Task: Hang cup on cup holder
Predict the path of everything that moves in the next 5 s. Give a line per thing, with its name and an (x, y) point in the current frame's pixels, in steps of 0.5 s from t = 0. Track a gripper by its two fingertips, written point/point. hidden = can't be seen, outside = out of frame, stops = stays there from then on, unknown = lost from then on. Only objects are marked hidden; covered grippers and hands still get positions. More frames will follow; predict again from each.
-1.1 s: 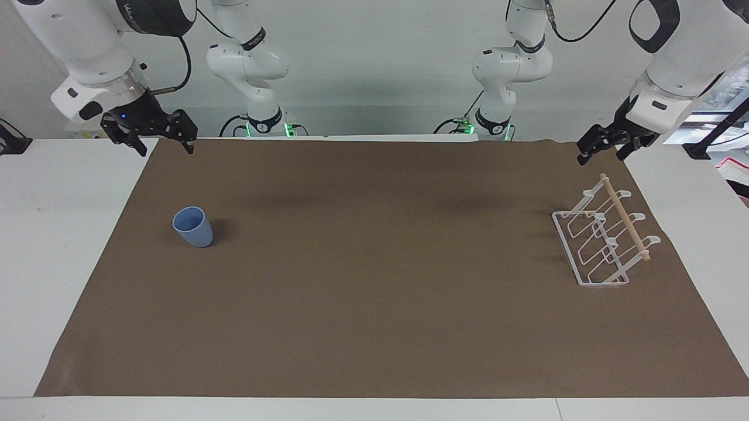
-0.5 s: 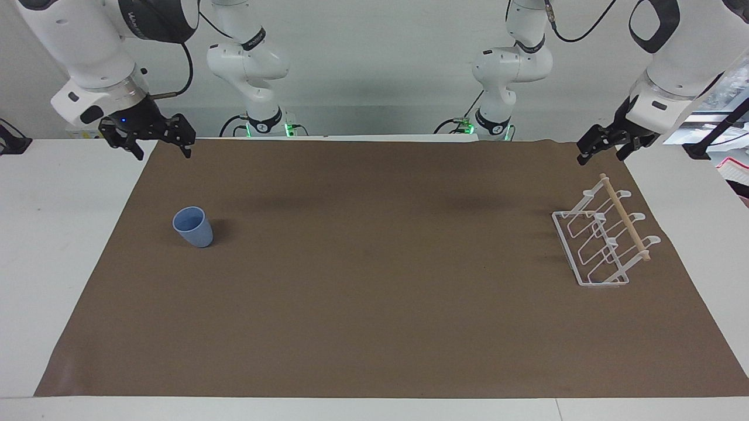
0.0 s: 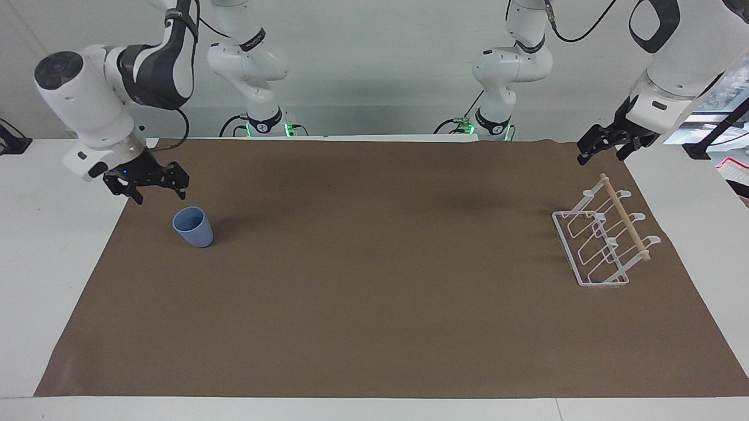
blue cup: (193, 227) (193, 227) (193, 227) (195, 225) (230, 209) (351, 185) (433, 161) (450, 154) (451, 153) (454, 156) (494, 173)
robot's left gripper: (583, 160)/(620, 156) (583, 160)/(620, 156) (583, 160)/(620, 156) (582, 158)/(618, 154) (582, 165)/(611, 151) (553, 179)/(558, 153) (517, 180)/(511, 151) (482, 177)/(478, 147) (465, 174)/(462, 145) (459, 173)/(456, 150) (508, 190)/(503, 167)
robot's right gripper: (143, 201)/(183, 197) (150, 228)/(186, 221) (164, 232)/(193, 226) (180, 230)/(182, 230) (218, 215)/(219, 214) (338, 194)/(339, 193) (422, 168)/(423, 167) (436, 159)/(437, 158) (438, 158)/(439, 157) (437, 158)/(438, 158) (419, 169)/(429, 162)

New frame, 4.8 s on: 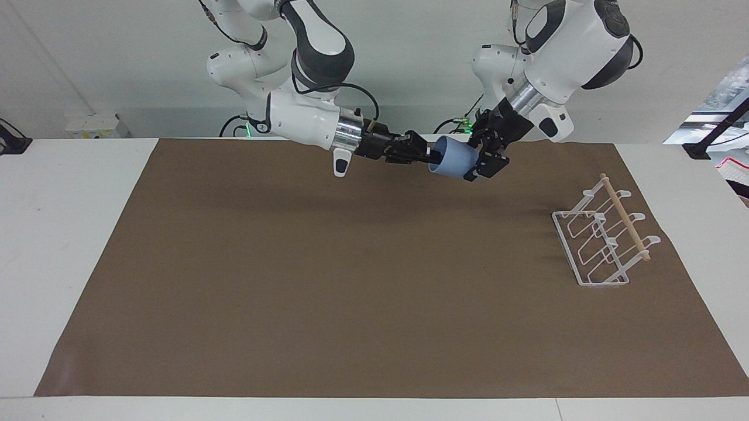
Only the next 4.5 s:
blue cup: (458, 159) (537, 189) (613, 212) (632, 228) (624, 236) (601, 250) stops
robot's left gripper: (469, 178)/(466, 155) (554, 202)/(548, 179) (629, 222)/(626, 194) (646, 241)/(639, 212) (639, 246)/(631, 218) (631, 266)/(623, 230) (639, 243)/(633, 204) (622, 206)/(643, 173) (588, 190)/(622, 176) (581, 177)/(620, 171)
robot's right gripper: (436, 160)/(440, 158) (368, 189)/(388, 178) (262, 219)/(293, 214) (180, 163)/(219, 164) (144, 143)/(186, 145) stops

